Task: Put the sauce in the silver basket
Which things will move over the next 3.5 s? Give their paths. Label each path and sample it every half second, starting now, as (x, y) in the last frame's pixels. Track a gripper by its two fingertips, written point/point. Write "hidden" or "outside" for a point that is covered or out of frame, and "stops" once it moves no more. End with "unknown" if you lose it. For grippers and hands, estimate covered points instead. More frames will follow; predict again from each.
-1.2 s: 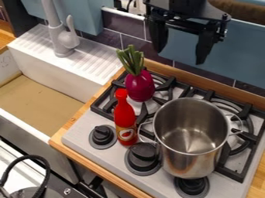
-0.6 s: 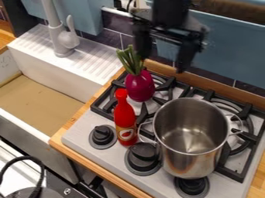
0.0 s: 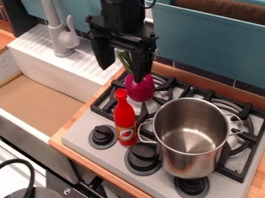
red sauce bottle: (125, 119) (125, 119) (125, 117) (126, 115) (127, 93) (141, 66) (177, 88) (196, 117)
black robot gripper: (105, 69)/(139, 81) (105, 96)/(137, 110) (109, 99)/(133, 110) (113, 103)/(129, 109) (114, 76)/(130, 82) (126, 39)/(146, 43) (163, 62)/(185, 66) (185, 102)/(206, 108)

